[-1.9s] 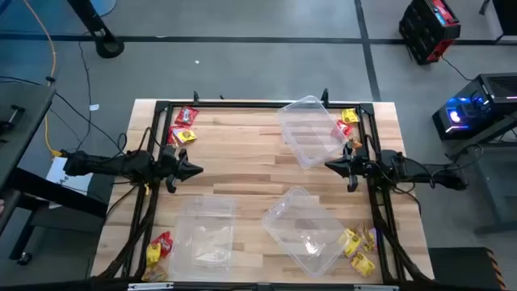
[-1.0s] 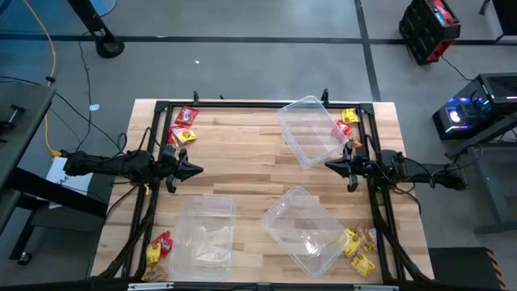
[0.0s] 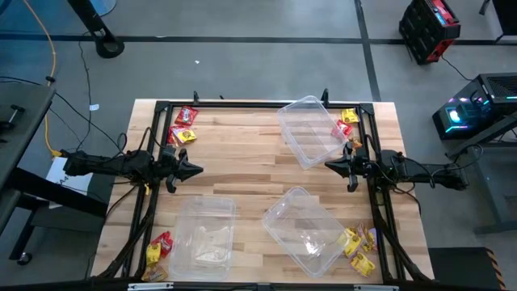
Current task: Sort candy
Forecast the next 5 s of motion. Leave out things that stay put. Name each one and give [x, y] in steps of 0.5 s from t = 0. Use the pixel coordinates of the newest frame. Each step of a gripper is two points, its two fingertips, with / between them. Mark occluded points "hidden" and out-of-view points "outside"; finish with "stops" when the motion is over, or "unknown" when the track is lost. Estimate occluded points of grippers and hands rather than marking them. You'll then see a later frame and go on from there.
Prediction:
robot's left gripper: [203, 171]/[203, 171] [203, 171]/[203, 171] [203, 171]/[203, 171] [203, 171]/[203, 171] [203, 171]/[203, 171] [175, 137]/[175, 137] [199, 141]/[199, 141] [212, 120]/[212, 120] [210, 113]/[210, 113] [183, 135]/[191, 138] [180, 134]/[189, 138]
robot's right gripper: [325, 164]/[325, 164] [325, 164]/[325, 164] [325, 164]/[325, 164] [325, 164]/[325, 164] [325, 164]/[325, 164] [325, 164]/[325, 164] [325, 164]/[325, 164] [338, 142]/[338, 142] [358, 117]/[358, 117] [322, 117]/[323, 115] [321, 115]/[324, 111]

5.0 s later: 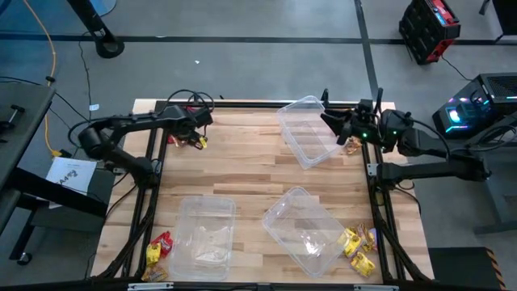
yellow candy packet with purple patch: hidden hidden hidden [253, 127] [228, 179] [211, 211] [212, 244] [217, 214] [226, 180] [228, 173] [228, 173]
clear plastic container: [204, 238] [204, 238] [204, 238] [204, 238] [204, 238] [204, 238] [204, 238] [214, 205] [223, 165] [225, 157] [225, 157]
robot's left gripper: [180, 134]/[189, 138] [182, 140]/[186, 144] [200, 136]/[200, 136] [250, 138]/[250, 138] [225, 190]/[225, 190] [197, 225]/[197, 225] [198, 209]/[199, 214] [222, 172]/[222, 172] [227, 131]/[227, 131] [212, 133]/[212, 133] [178, 186]/[178, 186]

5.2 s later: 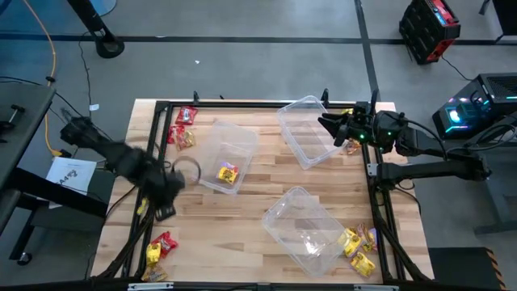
small yellow candy packet: [153, 253] [153, 253] [153, 253] [159, 249] [196, 211] [223, 157] stops
red candy packet: [165, 244] hidden hidden hidden [165, 244] [165, 244] [165, 244] [165, 244] [165, 246] hidden [251, 190]
robot's left gripper: [169, 205]/[170, 208] [151, 237]/[155, 247] [155, 244]/[158, 254] [154, 252]/[154, 252] [201, 200]/[201, 200] [218, 156]/[219, 158] [204, 187]/[207, 193] [170, 237]/[176, 245] [163, 241]/[169, 248] [196, 215]/[197, 216] [259, 183]/[259, 184]

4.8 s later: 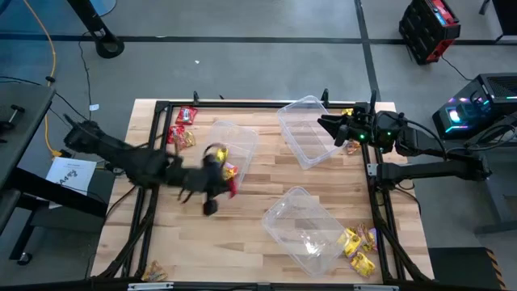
red candy packet: [231, 187] [282, 196] [285, 218] [302, 238] stops
brown candy in clear wrapper: [154, 272] [154, 272] [154, 272] [154, 272] [154, 272] [154, 272] [202, 220] [250, 167] [298, 114] [297, 134] [297, 134]
robot's left gripper: [233, 188]/[233, 188] [281, 198]/[281, 199] [281, 205]/[277, 212] [204, 210]/[204, 218] [156, 261]/[160, 268] [154, 270]/[157, 277] [188, 239]/[188, 239] [244, 145]/[244, 145] [297, 112]/[298, 113] [248, 91]/[254, 98] [186, 100]/[194, 101]
robot's right gripper: [318, 120]/[321, 117] [319, 118]/[322, 115] [319, 118]/[322, 115] [317, 123]/[321, 120] [317, 126]/[320, 122] [317, 127]/[320, 124] [317, 128]/[320, 124] [317, 124]/[321, 121] [325, 105]/[326, 101] [323, 108]/[325, 104] [322, 111]/[323, 107]

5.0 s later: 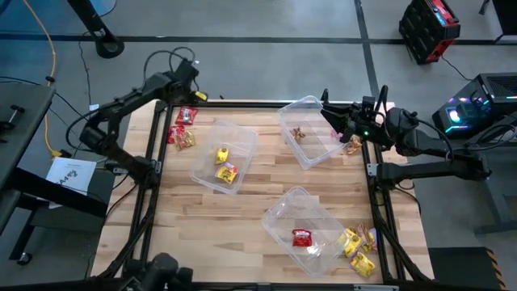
red candy packet: [187, 116] [187, 116] [194, 109] [213, 114] [252, 138] [274, 192] [271, 201] stops
robot's left gripper: [186, 100]/[194, 101] [188, 112]/[195, 113] [194, 115]/[194, 116] [198, 85]/[198, 85] [245, 119]/[245, 119] [276, 196]/[276, 197] [276, 193]/[271, 199] [253, 181]/[249, 187] [269, 179]/[267, 187] [275, 176]/[271, 185] [271, 187]/[267, 195]
robot's right gripper: [322, 111]/[323, 107] [322, 110]/[323, 107] [321, 112]/[322, 109] [320, 114]/[322, 111] [320, 115]/[321, 112] [319, 116]/[321, 112] [319, 117]/[320, 114] [315, 124]/[316, 121] [301, 153]/[300, 149] [308, 149]/[305, 144] [307, 148]/[305, 144]

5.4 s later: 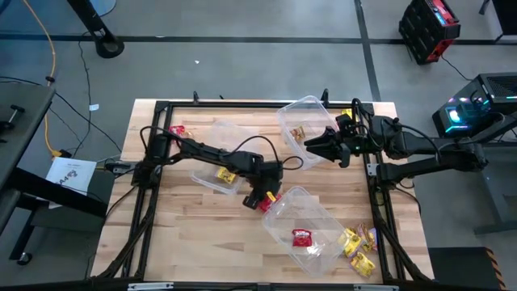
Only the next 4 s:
red candy packet: [269, 200] [262, 196] [272, 160] [278, 197] [282, 226] stops
robot's left gripper: [269, 192]/[265, 199] [260, 191]/[260, 192] [271, 158]/[271, 158] [284, 205]/[283, 207] [281, 193]/[275, 202] [205, 104]/[212, 111] [176, 127]/[183, 129] [178, 125]/[186, 124] [174, 134]/[180, 132]

